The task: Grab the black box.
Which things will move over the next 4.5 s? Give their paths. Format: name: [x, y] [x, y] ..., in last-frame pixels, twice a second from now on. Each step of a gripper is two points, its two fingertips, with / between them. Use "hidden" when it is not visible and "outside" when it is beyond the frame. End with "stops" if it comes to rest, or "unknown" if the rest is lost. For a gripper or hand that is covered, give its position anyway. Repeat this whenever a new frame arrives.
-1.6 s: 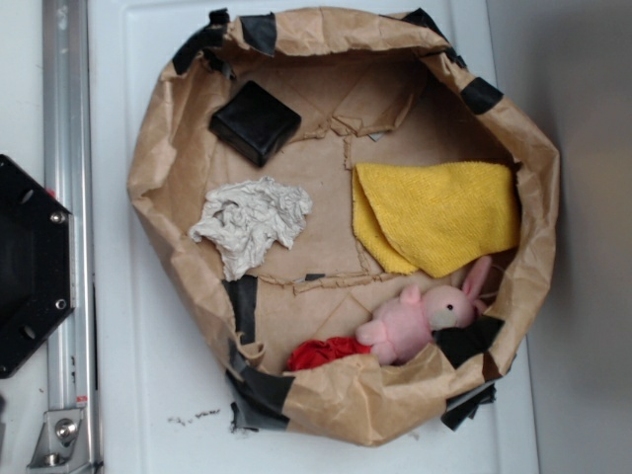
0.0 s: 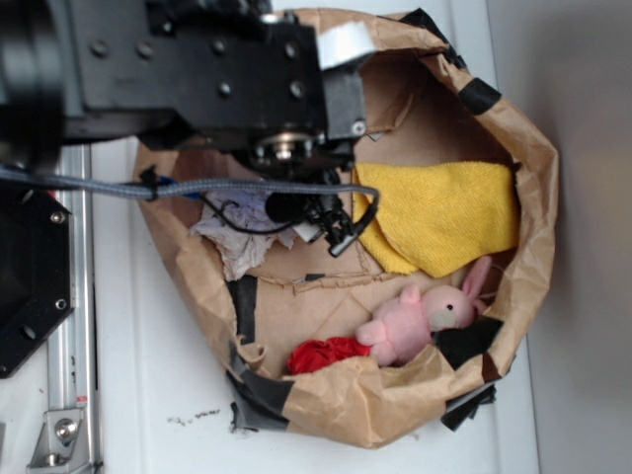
black box: hidden hidden hidden hidden hidden hidden [261, 127] [266, 129] [279, 136] hidden
robot gripper: [294, 196]/[249, 126] [289, 185]/[244, 117] [284, 174]/[239, 107] [280, 164]/[235, 98] [280, 160]/[235, 97] [284, 153]/[236, 98] [288, 151]/[242, 102] [294, 151]/[246, 105] [303, 161]/[262, 110] [317, 236]/[311, 163]

